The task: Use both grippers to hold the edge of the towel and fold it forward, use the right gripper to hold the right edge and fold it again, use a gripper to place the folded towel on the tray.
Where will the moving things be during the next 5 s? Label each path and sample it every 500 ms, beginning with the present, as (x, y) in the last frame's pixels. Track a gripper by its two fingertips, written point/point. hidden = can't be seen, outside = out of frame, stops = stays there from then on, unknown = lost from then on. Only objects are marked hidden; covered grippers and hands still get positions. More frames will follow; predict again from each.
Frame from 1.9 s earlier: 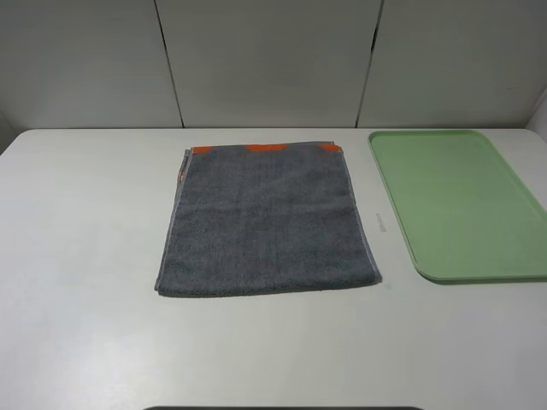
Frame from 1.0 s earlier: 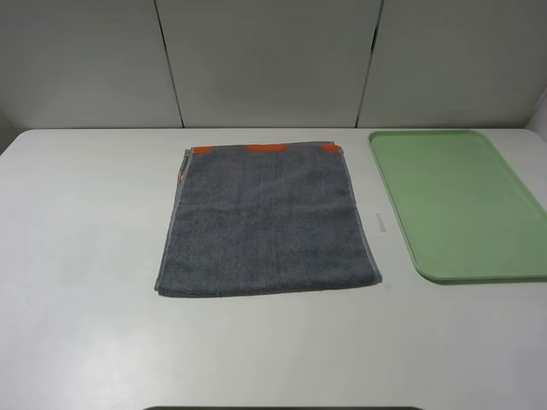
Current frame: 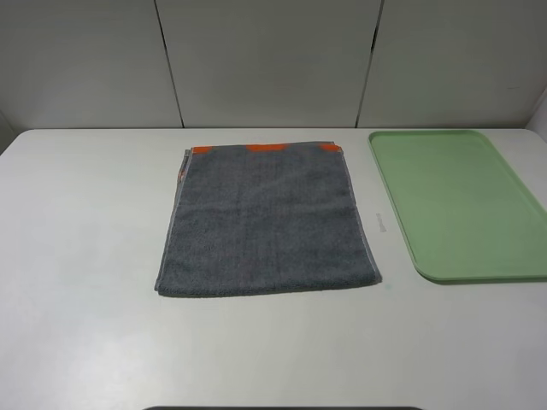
left gripper: outside outside outside outside outside (43, 301)/(29, 192) (104, 299)/(102, 194) (146, 306)/(158, 210) (158, 316)/(183, 231) (165, 313)/(194, 233) (175, 306)/(202, 229)
right gripper: outside outside outside outside (507, 250)/(545, 181) (482, 245)/(527, 178) (465, 252)/(486, 180) (454, 253)/(465, 180) (450, 253)/(461, 183) (446, 259)/(455, 191) (423, 266)/(420, 196)

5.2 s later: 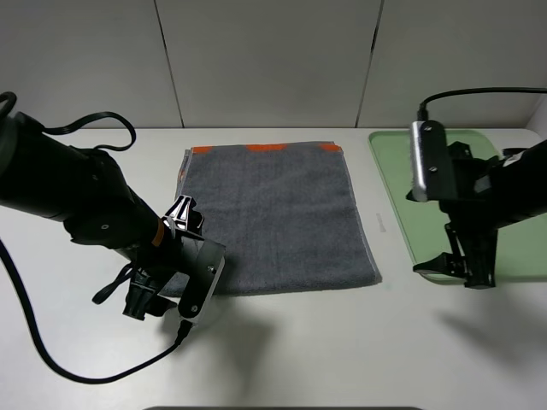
left gripper: (178, 304)/(203, 227) (178, 304)/(203, 227) (178, 304)/(203, 227) (177, 304)/(203, 228) (175, 305)/(201, 229) (174, 302)/(194, 237) (172, 298)/(187, 247) (172, 288)/(180, 262) (173, 280)/(174, 275) stops
right gripper: (413, 269)/(406, 197) (379, 286)/(376, 216) (377, 295)/(373, 226) (376, 299)/(370, 231) (375, 298)/(369, 231) (373, 296)/(368, 233) (372, 292)/(367, 237) (368, 281)/(366, 249) (365, 270)/(364, 259) (365, 266)/(365, 260) (367, 270)/(367, 264)

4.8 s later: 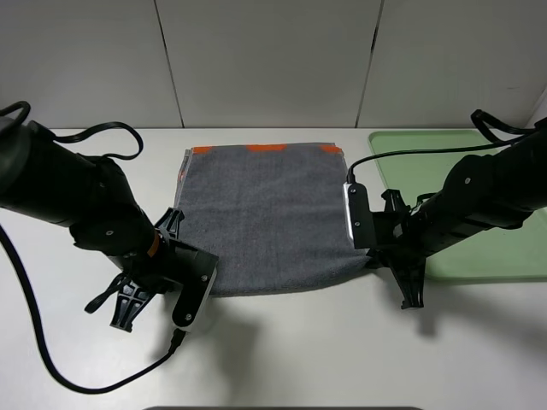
grey towel with orange pattern: (267, 220) (268, 223) (268, 216) (270, 222) (272, 227) (274, 231) (275, 233) (274, 232) (267, 232) (257, 232) (255, 231)
left gripper: (173, 280)/(174, 275) (164, 280)/(166, 275) (152, 255)/(154, 250) (151, 264)/(153, 258) (151, 272)/(152, 266) (149, 275)/(150, 269) (147, 272)/(148, 266) (142, 254)/(142, 248) (129, 228)/(129, 222) (124, 210)/(124, 205) (141, 201)/(141, 196)
right gripper: (365, 266)/(365, 260) (368, 275)/(368, 270) (368, 266)/(369, 259) (382, 259)/(384, 250) (396, 252)/(399, 241) (404, 249)/(408, 237) (407, 252)/(410, 240) (399, 243)/(403, 231) (382, 230)/(386, 220) (365, 212)/(368, 202) (359, 199)/(363, 190)

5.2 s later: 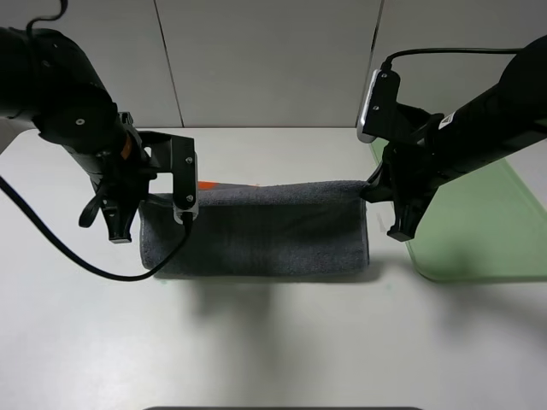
left gripper: (150, 199)/(151, 194) (162, 188)/(163, 183) (162, 188)/(163, 183) (164, 198)/(167, 176) (165, 207)/(171, 169) (155, 201)/(157, 153) (138, 184)/(131, 129) (93, 171)/(94, 143) outside outside outside
right gripper: (360, 195)/(363, 186) (361, 187)/(364, 179) (358, 187)/(362, 179) (354, 192)/(360, 183) (350, 196)/(358, 188) (347, 198)/(357, 189) (346, 197)/(356, 188) stops

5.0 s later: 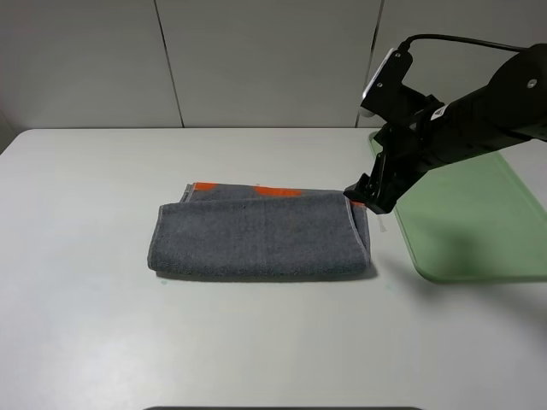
right gripper: (344, 194)/(353, 185) (344, 188)/(350, 180) (344, 182)/(340, 172) (342, 176)/(336, 164) (341, 174)/(336, 160) (336, 193)/(334, 181) (330, 218)/(331, 209) (325, 229)/(329, 222) (329, 233)/(328, 222) (341, 237)/(329, 222) (347, 238)/(332, 221)

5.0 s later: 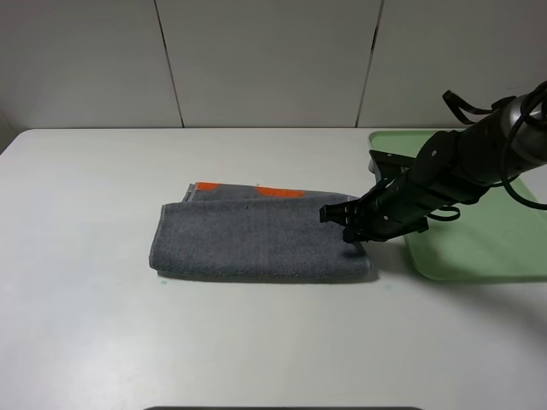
grey towel with orange pattern: (263, 234) (291, 237) (320, 240) (353, 239) (373, 237) (366, 240) (348, 240) (335, 241) stops
right gripper: (344, 238)/(330, 221) (374, 232)/(359, 215) (403, 225)/(389, 208) (436, 211)/(421, 193) (448, 198)/(430, 179) (421, 197)/(401, 177) (372, 190)/(351, 170) (341, 190)/(319, 169) (324, 187)/(308, 164) (309, 182)/(300, 156) (300, 179)/(296, 151)

